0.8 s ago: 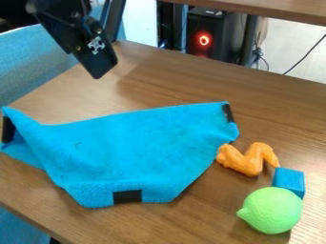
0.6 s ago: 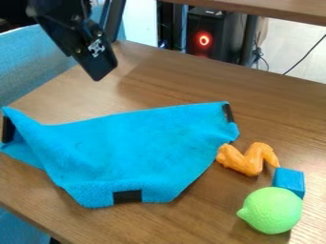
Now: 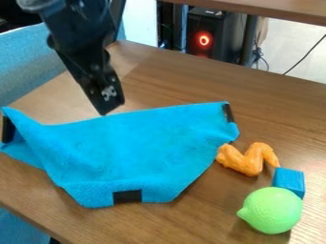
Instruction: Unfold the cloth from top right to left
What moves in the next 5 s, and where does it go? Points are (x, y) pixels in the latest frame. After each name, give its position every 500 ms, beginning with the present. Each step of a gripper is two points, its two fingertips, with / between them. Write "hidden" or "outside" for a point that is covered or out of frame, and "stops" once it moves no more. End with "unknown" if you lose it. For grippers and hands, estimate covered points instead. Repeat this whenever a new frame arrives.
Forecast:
blue cloth with black tabs: (127, 151) (127, 151) (127, 151) (127, 151) (127, 151) (127, 154) (124, 151) (122, 147) (119, 137) (115, 127) (113, 123)
black robot gripper: (110, 111)/(117, 96) (111, 150)/(118, 129) (114, 172)/(122, 150) (118, 194)/(125, 170) (121, 217)/(129, 191) (120, 209)/(126, 197) (120, 183)/(126, 176) (119, 135)/(123, 128) (113, 101)/(117, 95) (107, 73)/(110, 68) (103, 62)/(106, 56)

